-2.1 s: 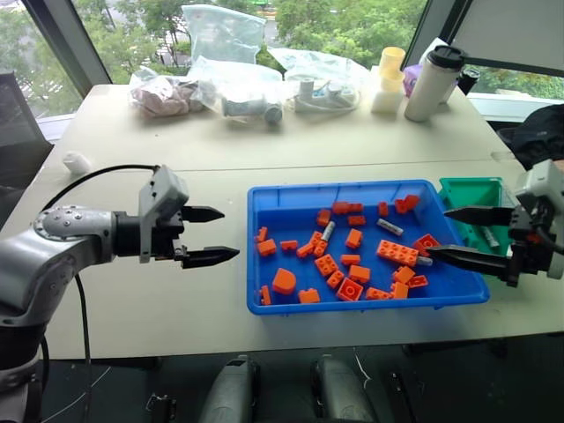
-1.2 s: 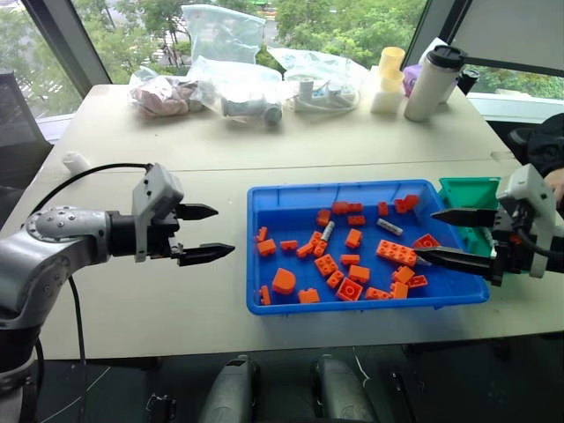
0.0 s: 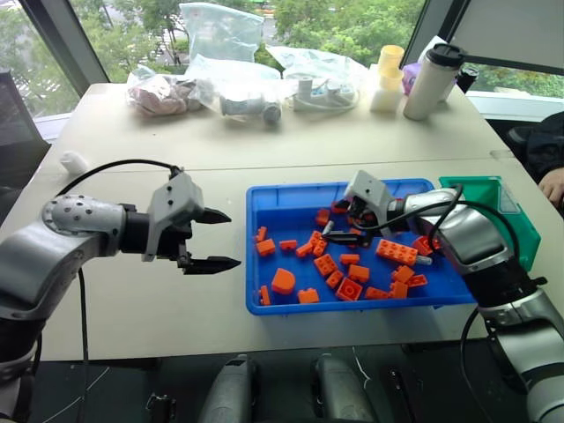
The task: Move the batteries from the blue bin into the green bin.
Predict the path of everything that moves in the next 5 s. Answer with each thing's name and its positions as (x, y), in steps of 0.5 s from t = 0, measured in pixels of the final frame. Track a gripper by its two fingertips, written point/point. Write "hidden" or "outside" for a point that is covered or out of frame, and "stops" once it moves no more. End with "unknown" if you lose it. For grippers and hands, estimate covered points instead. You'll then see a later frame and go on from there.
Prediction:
gray battery: (328, 231) (328, 230) (328, 229) (332, 237) (331, 239) (353, 224) (460, 168) (513, 202) hidden hidden hidden
left gripper: (232, 219)/(241, 263) (235, 217)/(246, 259) (237, 216)/(248, 257) (236, 214)/(248, 256) (239, 215)/(250, 257) (250, 210)/(261, 252) (288, 183)/(298, 227) (294, 178)/(306, 219) (288, 184)/(298, 226) (279, 193)/(289, 236) (279, 195)/(289, 238)
right gripper: (334, 205)/(321, 235) (331, 214)/(319, 240) (326, 222)/(320, 233) (321, 224)/(318, 228) (328, 232)/(324, 237) (355, 223)/(351, 229) (456, 171)/(454, 175) (508, 199)/(505, 209) (506, 182)/(474, 208) (444, 186)/(414, 213) (405, 197)/(382, 224)

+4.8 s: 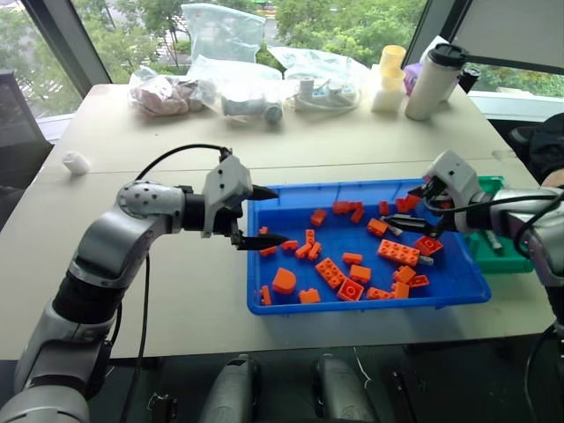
gray battery: (389, 226) (389, 226) (391, 223) (415, 189) (491, 188) hidden hidden hidden hidden hidden hidden
long orange brick: (397, 251) (397, 251) (399, 251) (400, 251) (397, 250) (397, 250) (397, 250) (397, 250) (396, 245) (370, 233) (324, 243)
left gripper: (279, 196)/(289, 239) (279, 195)/(289, 237) (281, 194)/(292, 237) (286, 192)/(297, 235) (298, 186)/(310, 227) (296, 188)/(305, 231) (290, 197)/(298, 240) (284, 210)/(290, 254) (274, 226)/(278, 272) (277, 223)/(280, 268) (272, 218)/(275, 263)
right gripper: (407, 192)/(382, 219) (402, 205)/(380, 231) (388, 215)/(381, 224) (406, 184)/(403, 189) (481, 182)/(479, 186) (456, 200)/(448, 219) (403, 219)/(389, 250) (400, 226)/(387, 256) (392, 231)/(384, 250) (370, 217)/(362, 237) (345, 211)/(335, 241)

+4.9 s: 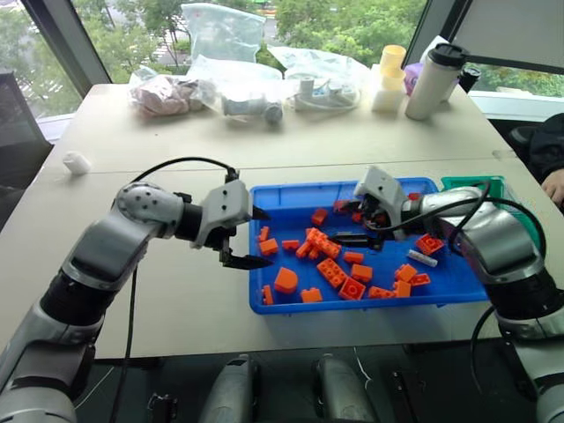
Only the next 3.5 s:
gray battery: (421, 257) (421, 257) (421, 257) (421, 257) (421, 259) (431, 253) (463, 239) (483, 232)
left gripper: (271, 218)/(274, 263) (275, 219)/(279, 264) (280, 220)/(284, 265) (282, 219)/(285, 264) (283, 218)/(286, 262) (289, 209)/(294, 253) (306, 187)/(314, 230) (309, 174)/(320, 216)
right gripper: (338, 208)/(328, 238) (374, 224)/(365, 256) (409, 240)/(401, 273) (417, 243)/(410, 277) (412, 249)/(408, 267) (431, 237)/(422, 248) (483, 198)/(458, 218) (516, 169)/(482, 195)

